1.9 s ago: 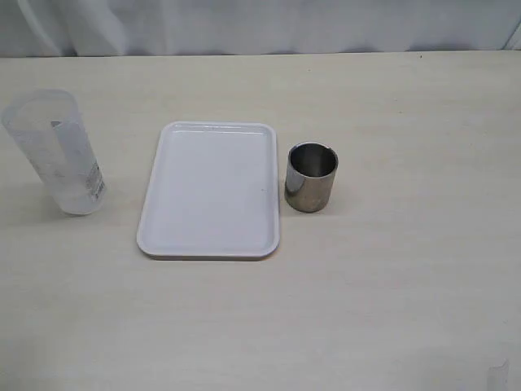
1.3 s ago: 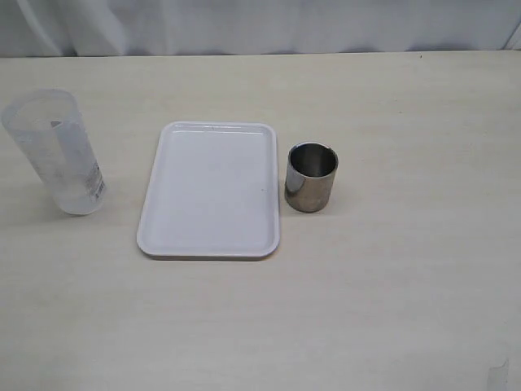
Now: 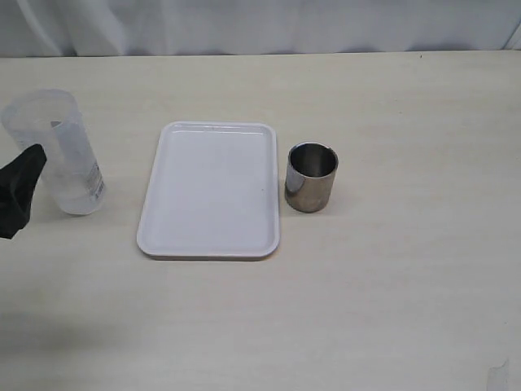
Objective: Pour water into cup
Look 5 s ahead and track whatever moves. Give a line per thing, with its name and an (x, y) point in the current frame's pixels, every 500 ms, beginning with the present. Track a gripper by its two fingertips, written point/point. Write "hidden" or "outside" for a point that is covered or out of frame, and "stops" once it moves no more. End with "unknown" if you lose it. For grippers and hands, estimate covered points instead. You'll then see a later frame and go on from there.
clear plastic container: (59, 152) (59, 152) (59, 152) (59, 152) (59, 152) (60, 152) (61, 151) (66, 152) (79, 143) (82, 141) (83, 142)
robot's left gripper: outside/(36, 148) outside/(69, 163) (21, 140)/(91, 155) (35, 126)/(103, 145) (39, 136)/(105, 153) (38, 123)/(104, 141) (38, 120)/(104, 138) (58, 125)/(103, 140) (75, 113)/(117, 133) stops
robot's right gripper: outside outside outside outside outside outside outside outside outside (401, 150)/(478, 109) (321, 196)/(361, 151)

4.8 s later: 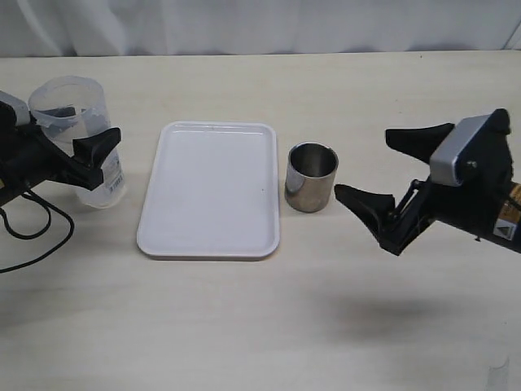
clear plastic container: (83, 142) (83, 142) (83, 142) (83, 142) (84, 143) (90, 127) (103, 102) (135, 88) (166, 75) (176, 75) (179, 72)
steel cup: (311, 178) (311, 178) (311, 178) (311, 178) (312, 177) (315, 160) (308, 142) (271, 146) (235, 151) (225, 157) (223, 156)
robot's left gripper: (76, 111)/(119, 131) (76, 111)/(119, 131) (76, 111)/(119, 131) (76, 111)/(119, 131) (78, 112)/(120, 132) (82, 111)/(123, 131) (96, 64)/(134, 85) (135, 51)/(167, 77) (177, 48)/(205, 86) (185, 53)/(210, 99) (188, 52)/(210, 102)
robot's right gripper: (334, 189)/(380, 139) (312, 197)/(348, 157) (298, 188)/(330, 151) (278, 192)/(307, 154) (282, 184)/(305, 155) (284, 174)/(307, 144) (267, 153)/(288, 123) (213, 162)/(228, 128) (205, 167)/(216, 134) (196, 182)/(202, 143) (195, 181)/(199, 138)

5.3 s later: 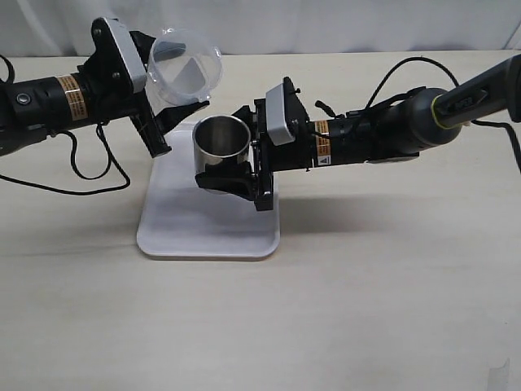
steel cup: (222, 154) (221, 153) (219, 154) (217, 154) (215, 154) (215, 155) (215, 155) (215, 155) (202, 158) (207, 152) (216, 142)
robot's left gripper: (189, 51)/(210, 102) (189, 50)/(209, 103) (189, 49)/(209, 102) (189, 47)/(209, 101) (190, 46)/(207, 101) (192, 45)/(205, 101) (194, 44)/(204, 100) (196, 39)/(206, 96) stops
robot's right gripper: (194, 179)/(199, 136) (194, 179)/(198, 135) (191, 179)/(194, 136) (189, 180)/(193, 138) (189, 181)/(191, 139) (189, 182)/(191, 139) (189, 182)/(191, 139) (190, 182)/(190, 138) (176, 188)/(176, 142) (175, 183)/(176, 138) (191, 166)/(194, 123)

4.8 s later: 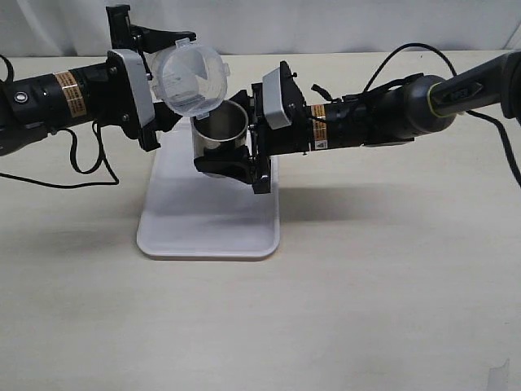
steel cup: (220, 138) (209, 148) stops
robot's left gripper: (197, 38)/(206, 95) (195, 36)/(206, 93) (194, 41)/(201, 96) (195, 39)/(201, 94) (198, 37)/(201, 90) (200, 37)/(202, 89) (203, 39)/(201, 87) (207, 34)/(204, 79) (209, 37)/(204, 78) (211, 33)/(207, 75) (212, 34)/(207, 75)
robot's right gripper: (192, 164)/(196, 121) (183, 175)/(184, 131) stops

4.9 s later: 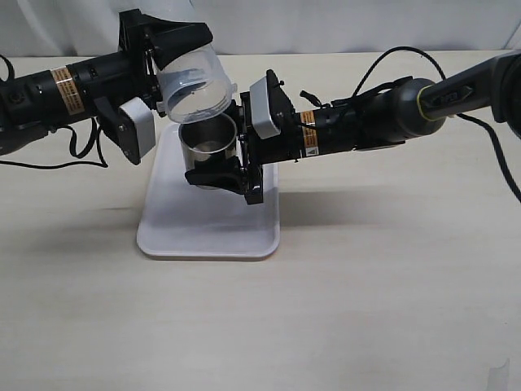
clear plastic container: (184, 59) (182, 57) (180, 55) (144, 43) (87, 44) (56, 53) (60, 63) stops
robot's left gripper: (212, 34)/(207, 75) (211, 33)/(208, 76) (201, 26)/(216, 86) (151, 10)/(189, 51) (44, 4)/(91, 9) (43, 40)/(84, 43) (44, 40)/(85, 45) (40, 44)/(89, 49) (39, 49)/(89, 53) (19, 46)/(75, 53) (4, 42)/(63, 50)

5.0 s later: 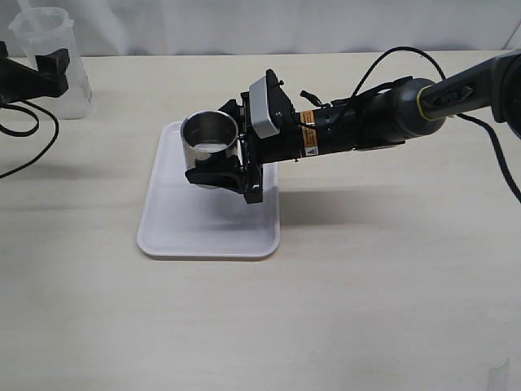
steel cup: (210, 149) (210, 149) (211, 150) (214, 145) (217, 133) (219, 134) stops
robot's left gripper: (6, 44)/(65, 52) outside/(34, 33) outside outside stops
robot's right gripper: (184, 174)/(187, 131) (185, 175)/(187, 131) (185, 175)/(188, 132) (187, 174)/(195, 135) (191, 145)/(205, 110) (194, 146)/(212, 116) (194, 148)/(213, 118) (191, 148)/(214, 113) (191, 148)/(214, 114) (184, 134)/(210, 91) (192, 60)/(235, 29)

